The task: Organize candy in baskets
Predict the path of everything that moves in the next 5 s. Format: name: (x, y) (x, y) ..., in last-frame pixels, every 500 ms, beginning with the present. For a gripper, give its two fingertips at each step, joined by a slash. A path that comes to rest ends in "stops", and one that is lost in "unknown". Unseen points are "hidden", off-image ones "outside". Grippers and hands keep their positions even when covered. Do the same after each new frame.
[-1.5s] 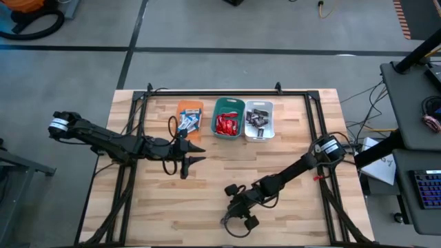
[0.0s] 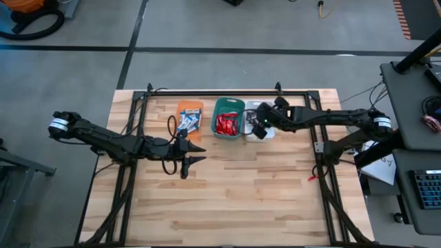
robot's left gripper: (205, 151)/(206, 157) (205, 151)/(206, 157) (205, 150)/(206, 156) (204, 156)/(204, 162) (193, 153)/(193, 159) (182, 140)/(182, 144) (177, 140)/(177, 140) (175, 143)/(175, 143) (174, 145)/(174, 145) (175, 144)/(175, 144) (175, 136)/(175, 136)
robot's right gripper: (260, 115)/(260, 115) (264, 112)/(265, 111) (263, 113)/(265, 110) (255, 124)/(257, 121) (261, 133)/(262, 130) (267, 136)/(267, 134) (272, 140)/(272, 138) (278, 140)/(278, 138) (282, 140)/(282, 138) (277, 145)/(277, 143) (277, 148)/(277, 146)

